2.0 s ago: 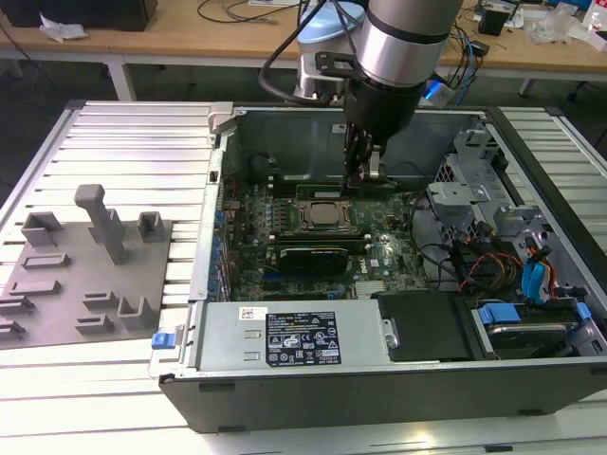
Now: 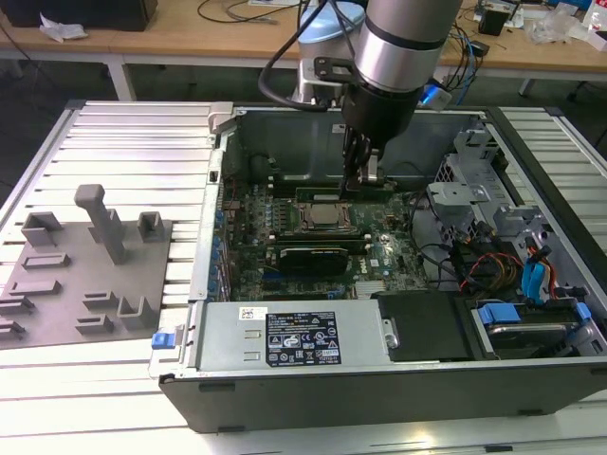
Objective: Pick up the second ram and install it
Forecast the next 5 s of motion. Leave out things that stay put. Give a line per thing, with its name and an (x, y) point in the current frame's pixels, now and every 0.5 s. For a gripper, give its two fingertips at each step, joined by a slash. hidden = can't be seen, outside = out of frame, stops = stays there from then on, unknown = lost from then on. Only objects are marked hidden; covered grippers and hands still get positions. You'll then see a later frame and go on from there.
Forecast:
green RAM stick: (344, 194) (343, 199) (341, 204) (340, 209) (336, 210) (330, 216) (326, 223) (324, 228) stops
robot gripper: (351, 193)/(352, 188) (349, 198)/(350, 192) (348, 202)/(349, 197) (346, 207)/(347, 201) (343, 209)/(344, 203) (334, 215)/(335, 209) (328, 221)/(329, 215) (326, 226)/(327, 220) (325, 228)/(326, 222) stops

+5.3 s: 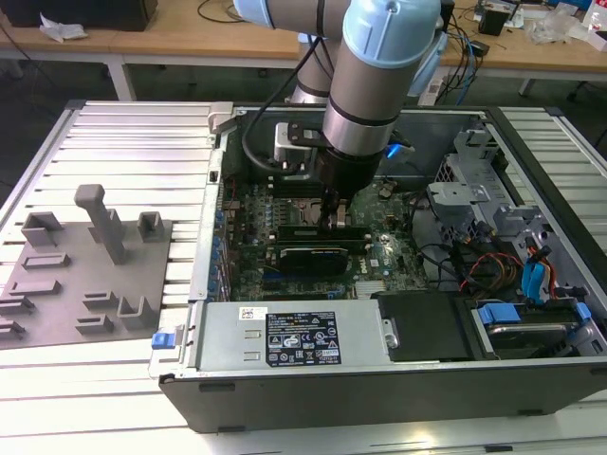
robot gripper: (324, 230)/(325, 225) (324, 230)/(325, 225) (323, 232)/(324, 227) (324, 230)/(325, 222) (326, 222)/(327, 212) (327, 217)/(328, 208) (327, 213)/(328, 205) (328, 208)/(329, 203) (340, 214)/(341, 209) (351, 220)/(352, 215) (359, 225)/(360, 221)

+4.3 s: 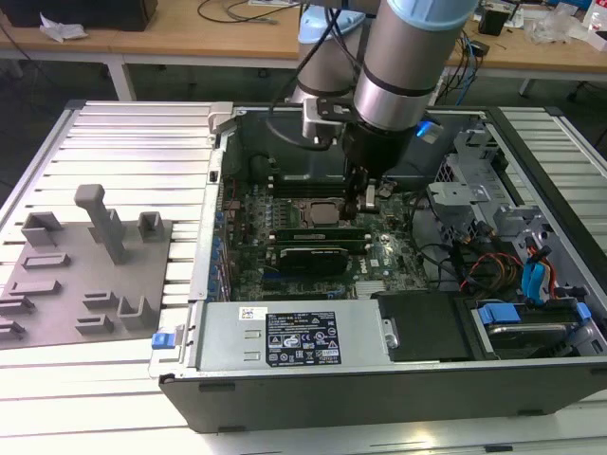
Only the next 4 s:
robot gripper: (348, 218)/(349, 213) (356, 223)/(357, 219) (360, 228)/(361, 223) (356, 231)/(357, 226) (340, 230)/(341, 225) (323, 230)/(324, 225) (306, 231)/(307, 226) (306, 229)/(307, 224) (317, 225)/(318, 220)

